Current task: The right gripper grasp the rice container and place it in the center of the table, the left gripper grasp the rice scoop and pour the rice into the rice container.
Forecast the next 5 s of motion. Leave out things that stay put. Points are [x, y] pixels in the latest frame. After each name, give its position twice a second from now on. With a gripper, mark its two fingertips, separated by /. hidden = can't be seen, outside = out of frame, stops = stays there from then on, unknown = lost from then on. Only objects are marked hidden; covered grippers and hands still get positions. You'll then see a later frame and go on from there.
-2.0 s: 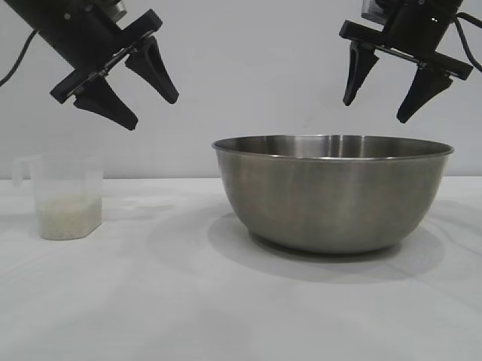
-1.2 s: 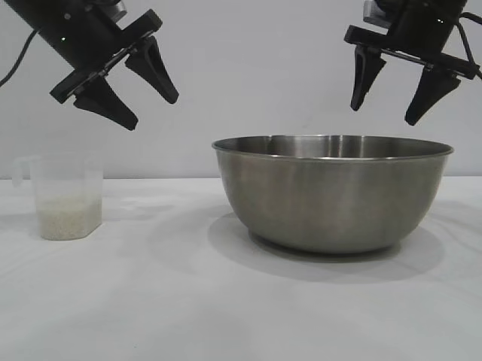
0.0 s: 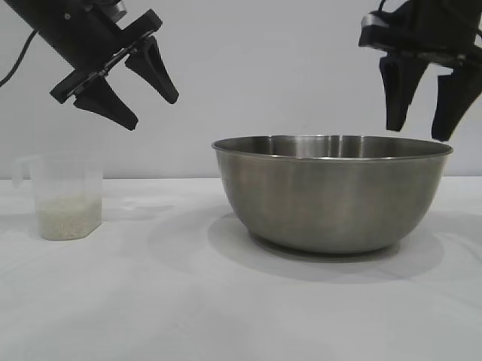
stainless steel bowl: [332, 193] [332, 193] [290, 197] [259, 200] stops
right gripper: [393, 130]/[440, 140] [424, 174]/[441, 175] [383, 175]/[392, 177] [363, 154]/[387, 158] [380, 110]/[433, 119] [422, 69]/[480, 76] outside outside outside outside outside

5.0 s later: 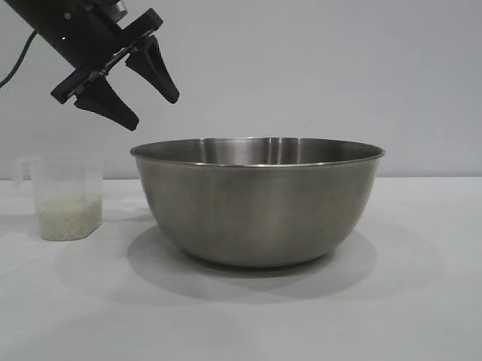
left gripper: [134, 126]/[175, 100] [129, 129]/[170, 103] [84, 71]/[128, 50] outside outside outside outside outside outside [20, 180]/[13, 154] [26, 185]/[26, 162]

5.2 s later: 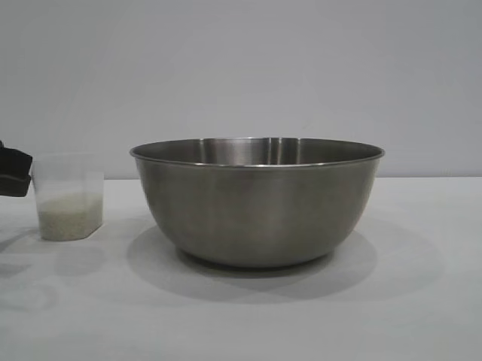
clear plastic measuring cup: [67, 196] [72, 196] [81, 196] [90, 196] [94, 189] [96, 180] [113, 144] [160, 83] [201, 48] [215, 70] [226, 84]
left gripper: [28, 187]/[31, 165] [35, 182]/[38, 166] [56, 181]/[54, 171] [75, 185]/[68, 180] [79, 181]/[72, 175] [81, 164]/[75, 158] [100, 126]/[97, 118] [152, 57]/[148, 52] [204, 11]/[202, 5] [233, 27]/[234, 18] [254, 40]/[256, 29]

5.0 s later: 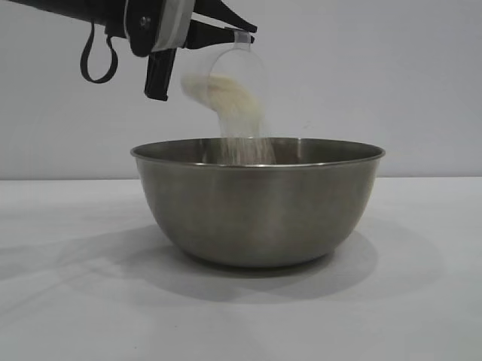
clear plastic measuring cup: [226, 84] [238, 87] [239, 85] [240, 84] [223, 72] [191, 51] [117, 79] [81, 150] [80, 178] [80, 189] [80, 191]
left gripper: [254, 40]/[256, 29] [267, 42]/[272, 30] [272, 40]/[277, 28] [271, 37]/[277, 24] [242, 36]/[244, 26] [190, 36]/[186, 31] [118, 60]/[114, 57] [81, 125]/[76, 121] [65, 176]/[61, 166] [46, 216]/[43, 196] [14, 208]/[1, 177]

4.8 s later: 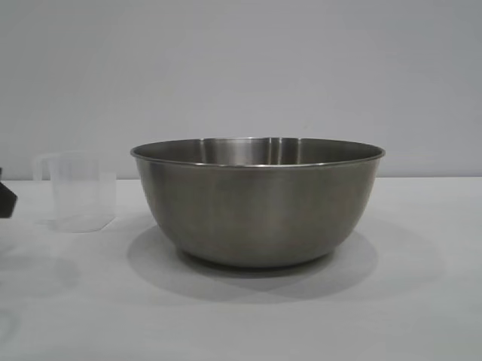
left gripper: [14, 208]/[1, 177] outside [7, 143]/[0, 128] [12, 83]/[0, 75] outside outside outside outside outside outside outside

